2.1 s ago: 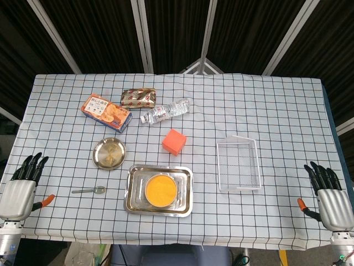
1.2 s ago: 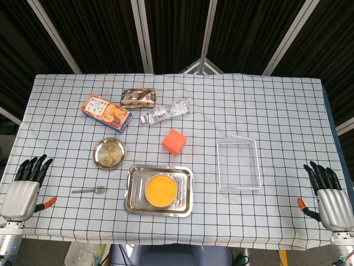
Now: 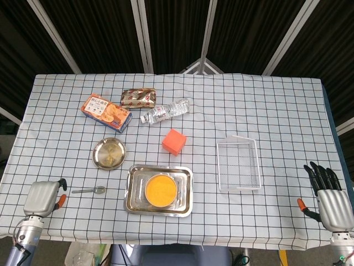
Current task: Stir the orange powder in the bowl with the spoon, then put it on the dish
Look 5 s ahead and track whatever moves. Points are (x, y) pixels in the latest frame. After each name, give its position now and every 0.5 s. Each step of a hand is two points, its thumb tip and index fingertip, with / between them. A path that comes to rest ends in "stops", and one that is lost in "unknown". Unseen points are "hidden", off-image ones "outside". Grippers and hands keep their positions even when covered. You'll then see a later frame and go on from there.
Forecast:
small metal spoon: (90, 191) (90, 191) (90, 191) (90, 191) (90, 191) (91, 193) (95, 191) (113, 185) (135, 182) (150, 185) (153, 183)
left robot hand: (65, 195)/(65, 189) (75, 196)/(77, 187) (82, 194)/(84, 188) (82, 194)/(83, 190) (83, 194)/(83, 190) (84, 195)/(84, 191) (87, 192)/(88, 188) (105, 185)/(105, 181) (127, 181)/(128, 177) (142, 185)/(143, 181) (144, 185)/(146, 181)

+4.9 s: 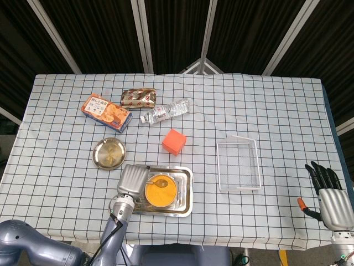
small metal spoon: (153, 183) (152, 183) (153, 183) (153, 183) (153, 183) (153, 184) (154, 183) (155, 173) (159, 171) (162, 173) (158, 172)
left robot hand: (144, 185)/(146, 181) (143, 185)/(145, 181) (144, 185)/(146, 181) (145, 185)/(147, 181) (145, 185)/(147, 181) (146, 185)/(148, 181) (147, 183)/(149, 179) (152, 174)/(156, 171) (160, 174)/(166, 172) (163, 176)/(170, 176) (159, 175)/(166, 175)

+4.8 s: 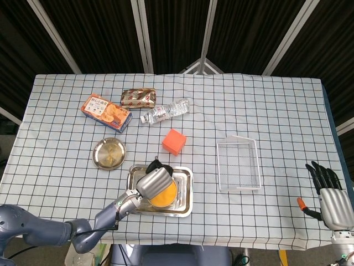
small metal spoon: (159, 172) (157, 173) (163, 181) (166, 185) (158, 178) (160, 180) (164, 188) (158, 186) (166, 184) stops
left robot hand: (160, 175)/(167, 175) (157, 176)/(164, 177) (163, 182)/(170, 184) (166, 185)/(173, 187) (158, 177)/(165, 179) (160, 180)/(168, 182) (165, 187)/(171, 192) (158, 185)/(164, 189) (166, 183)/(173, 187) stops

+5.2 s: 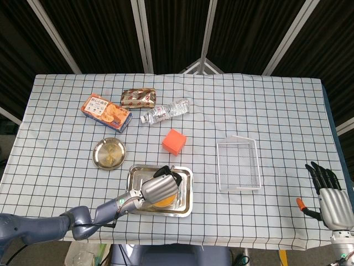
small metal spoon: (168, 181) (168, 182) (161, 188) (159, 185) (169, 181) (169, 184) (164, 188) (161, 186) (159, 186) (157, 187) (160, 185)
left robot hand: (168, 180)/(175, 183) (169, 181)/(175, 185) (163, 187)/(169, 192) (160, 183)/(166, 188) (169, 180)/(176, 184) (169, 183)/(177, 187) (164, 187)/(171, 192) (161, 185)/(168, 189) (160, 185)/(167, 190) (158, 186)/(165, 191) (161, 184)/(167, 189)

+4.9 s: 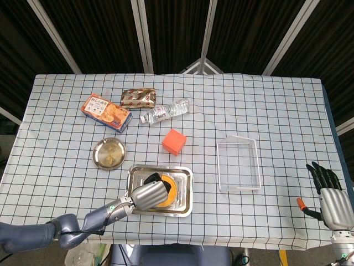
small metal spoon: (159, 187) (166, 180) (165, 180) (163, 180) (160, 180) (139, 154) (97, 144) (101, 150) (100, 152) (99, 155) (98, 156)
left robot hand: (159, 186)/(165, 190) (166, 180)/(173, 183) (165, 180)/(172, 183) (163, 180)/(170, 183) (160, 180)/(167, 182) (140, 155)/(147, 156) (98, 146)/(103, 144) (102, 151)/(106, 147) (97, 153)/(101, 146) (93, 155)/(98, 137) (73, 175)/(76, 144)

